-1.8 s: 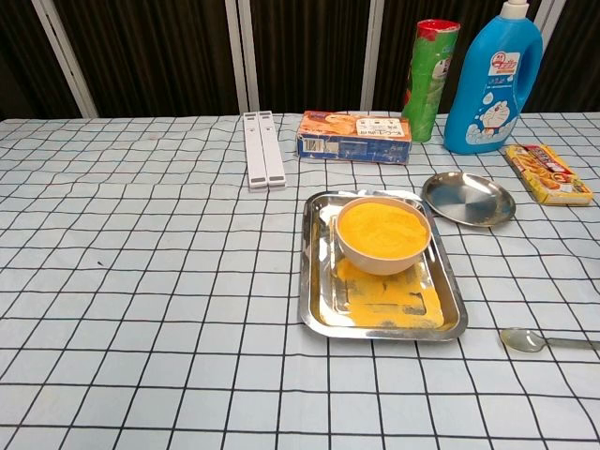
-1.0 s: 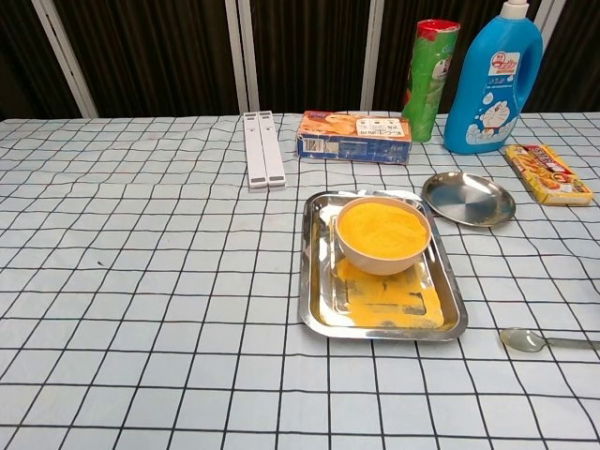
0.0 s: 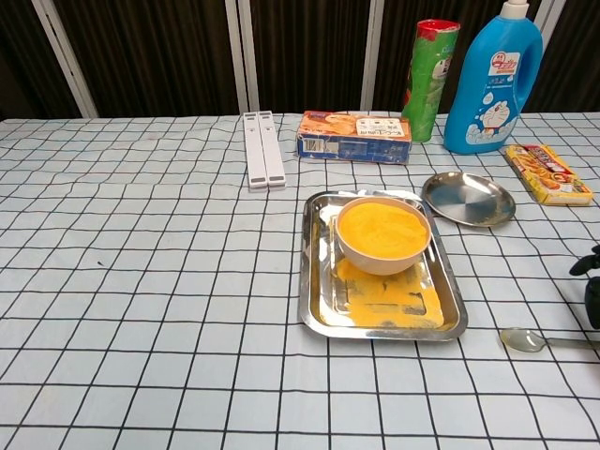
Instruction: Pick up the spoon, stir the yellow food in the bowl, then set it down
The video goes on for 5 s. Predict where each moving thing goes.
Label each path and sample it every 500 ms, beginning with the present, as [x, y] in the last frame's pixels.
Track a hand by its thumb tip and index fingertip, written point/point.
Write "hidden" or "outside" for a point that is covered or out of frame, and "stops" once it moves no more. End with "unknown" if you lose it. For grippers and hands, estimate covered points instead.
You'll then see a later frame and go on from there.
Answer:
metal spoon: [551, 342] [551, 342] [552, 342] [554, 343] [552, 325] [549, 273] [539, 244] [510, 223] [473, 191] [445, 203] [426, 215]
right robot hand: [598, 348]/[596, 326] [598, 350]/[598, 331] [598, 351]/[598, 335] [598, 351]/[598, 338] [598, 332]/[598, 320] [598, 279]/[598, 269] [594, 247]/[594, 236] [564, 226]/[562, 214] [529, 189]/[526, 178] [497, 200]/[494, 190] [482, 200]/[481, 188]

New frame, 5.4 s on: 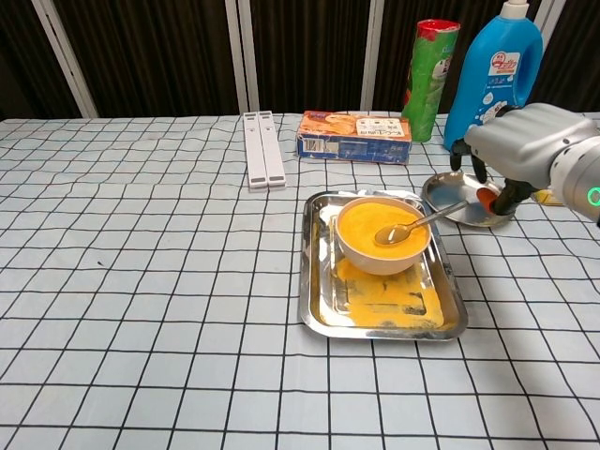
right robot hand: [479, 193]/[482, 181] [493, 195]/[469, 179] [496, 207]/[461, 193] [494, 222]/[463, 213] [495, 223]/[465, 218] [494, 215]/[461, 208] [480, 225]/[451, 205] [462, 235]/[445, 216] [452, 235]/[442, 222] [446, 235]/[437, 222] [458, 232]/[447, 216]

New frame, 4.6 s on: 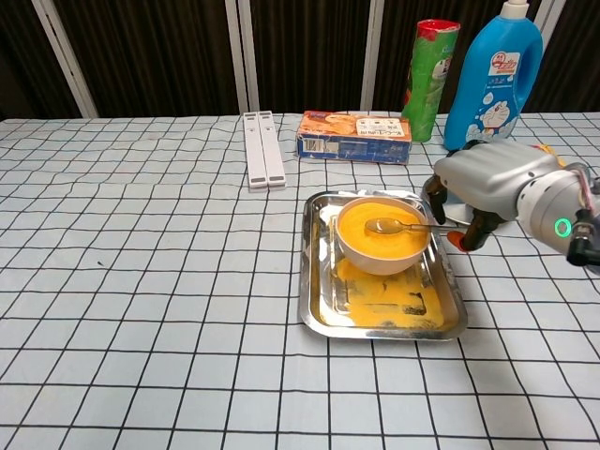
metal spoon: [415, 227] [416, 226] [414, 225] [414, 225] [414, 225] [414, 225] [416, 226] [417, 225] [417, 223] [412, 215] [411, 211]
right robot hand: [450, 235]/[441, 223] [460, 232]/[448, 215] [460, 226]/[448, 210] [449, 228]/[437, 212] [448, 232]/[438, 217] [449, 233]/[442, 220] [449, 226]/[443, 219] [450, 223]/[445, 218] [450, 223]/[445, 217] [445, 215]/[442, 210] [448, 207]/[442, 201]

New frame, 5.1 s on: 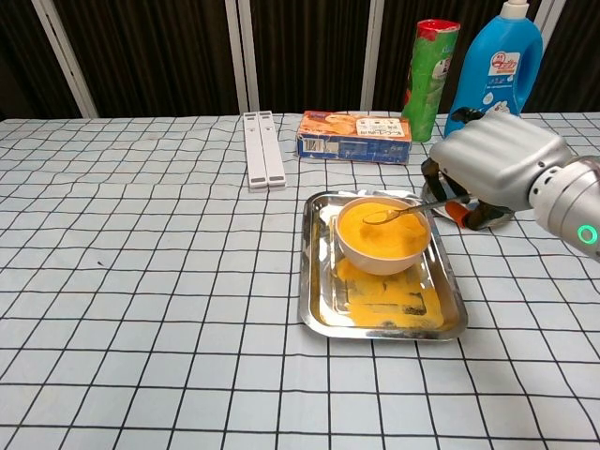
metal spoon: [411, 210] [419, 201] [425, 194] [423, 200] [427, 199] [406, 198] [412, 198] [421, 210] [408, 202] [400, 202] [410, 212]
right robot hand: [448, 205]/[442, 200] [459, 187]/[450, 179] [463, 175]/[450, 170] [452, 183]/[439, 178] [456, 184]/[442, 179] [438, 183]/[426, 180] [444, 182]/[431, 179] [452, 199]/[439, 194] [440, 190]/[427, 187] [433, 189]/[420, 186] [443, 201]/[430, 198]

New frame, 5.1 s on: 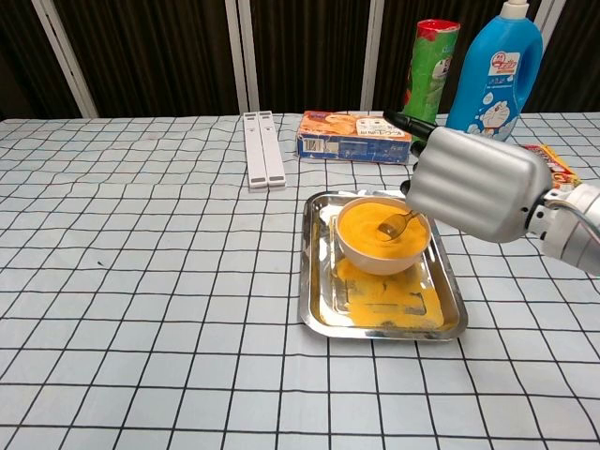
metal spoon: [412, 215] [415, 208] [404, 215] [417, 215] [424, 204] [423, 198] [416, 203] [423, 202] [424, 215] [418, 192] [427, 192]
right robot hand: [445, 204]/[432, 201] [446, 196]/[433, 191] [438, 203]/[425, 200] [450, 205]/[436, 200] [456, 191]/[442, 187] [454, 184]/[441, 179] [447, 190]/[433, 185] [453, 189]/[439, 184] [454, 205]/[440, 200] [450, 180]/[436, 175] [457, 187]/[442, 181]

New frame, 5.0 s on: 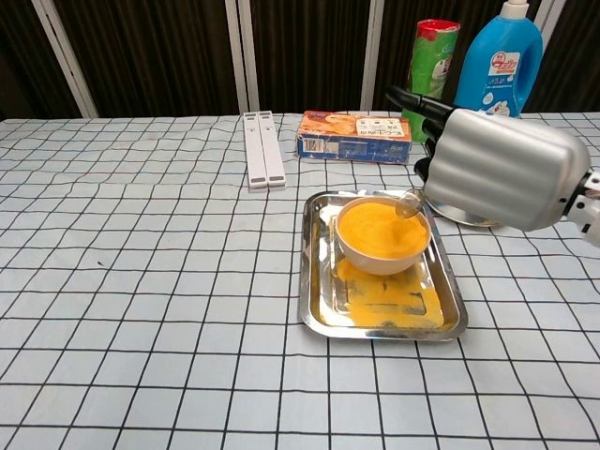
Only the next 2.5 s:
metal spoon: [427, 192] [423, 195] [450, 165] [501, 164] [494, 187] [480, 200]
right robot hand: [457, 187]/[442, 181] [455, 188]/[441, 183] [484, 156]/[471, 150] [537, 156]/[527, 149] [528, 181]/[523, 174] [523, 177]/[492, 139]

